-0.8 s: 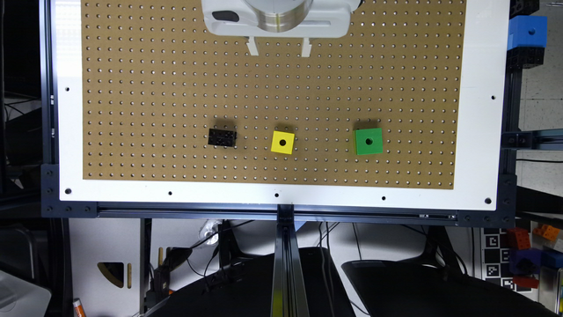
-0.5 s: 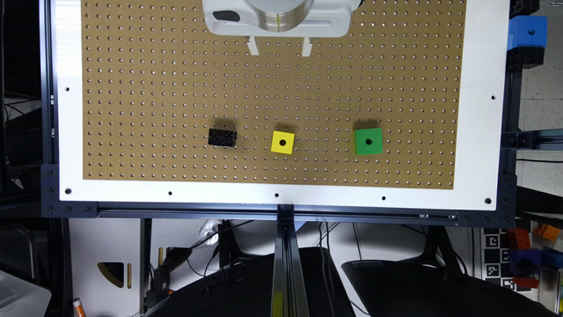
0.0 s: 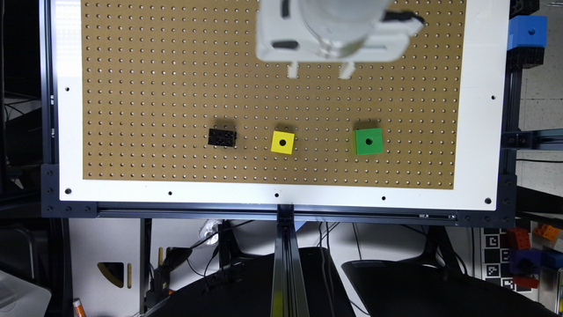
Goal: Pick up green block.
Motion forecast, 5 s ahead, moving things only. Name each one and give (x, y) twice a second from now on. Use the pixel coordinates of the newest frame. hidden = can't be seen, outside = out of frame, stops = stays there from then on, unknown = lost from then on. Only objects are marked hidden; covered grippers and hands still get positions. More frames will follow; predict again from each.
gripper: (317, 71) (347, 112) (364, 113) (379, 129) (374, 132) (366, 136) (368, 140) (369, 142) stops

